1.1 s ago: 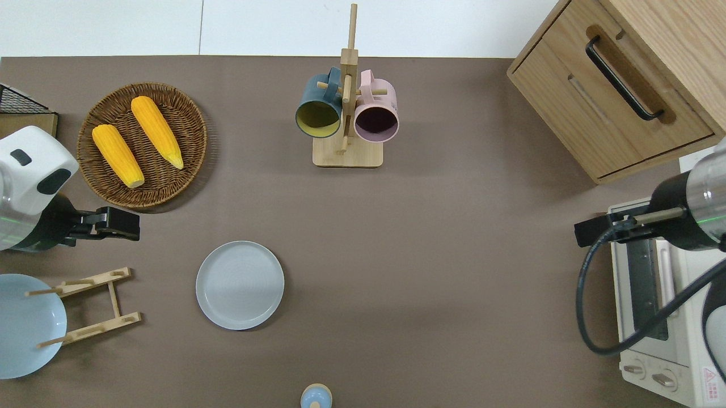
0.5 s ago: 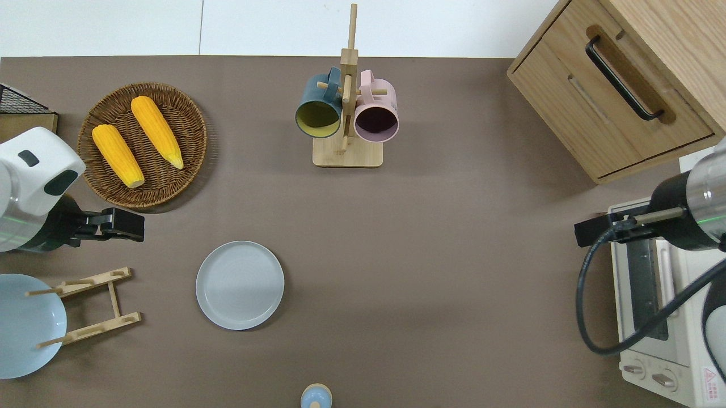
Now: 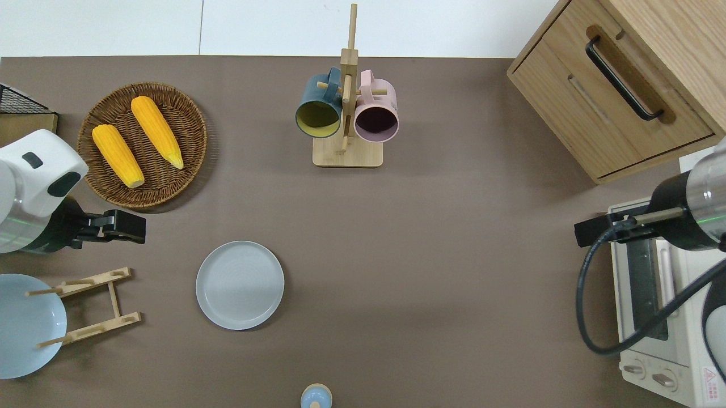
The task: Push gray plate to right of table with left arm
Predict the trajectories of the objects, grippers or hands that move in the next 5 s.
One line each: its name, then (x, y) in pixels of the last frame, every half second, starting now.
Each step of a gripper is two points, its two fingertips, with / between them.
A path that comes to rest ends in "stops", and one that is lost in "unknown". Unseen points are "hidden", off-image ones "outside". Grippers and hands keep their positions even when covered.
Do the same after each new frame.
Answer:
gray plate: (239, 284) (239, 284) (239, 284) (239, 284) (239, 284) (239, 284) (239, 284) (242, 283) (244, 281) (258, 279) (292, 278)
robot's left gripper: (142, 238)/(84, 243) (152, 250)/(97, 255) (175, 275)/(127, 280) (195, 289)/(152, 294) (220, 287)/(180, 293) (222, 287)/(183, 293) (207, 288)/(200, 289) (204, 288)/(202, 288) (204, 288)/(202, 288) (213, 286)/(211, 286) (241, 283)/(239, 284)

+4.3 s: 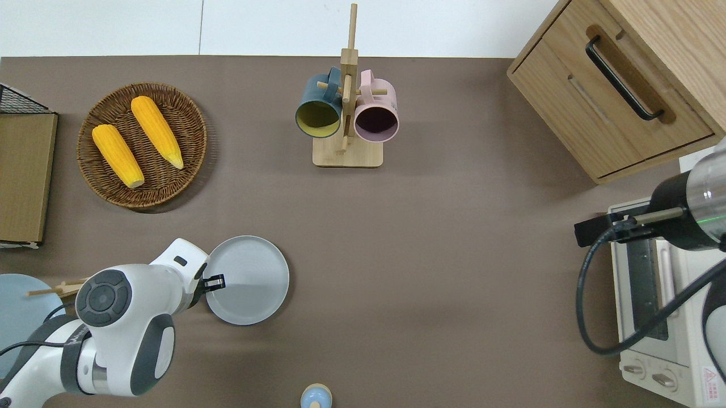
gray plate: (246, 280) (281, 278) (315, 277) (349, 276) (382, 275) (398, 274) stops
robot's left gripper: (210, 287)/(208, 287) (227, 284)/(225, 284) (273, 286)/(272, 286) (315, 296)/(314, 297) (353, 292)/(352, 293) (368, 293)/(357, 300) (377, 284)/(343, 306) (346, 266)/(306, 286) (277, 240)/(228, 257) (199, 223)/(143, 235) (191, 212)/(132, 223)

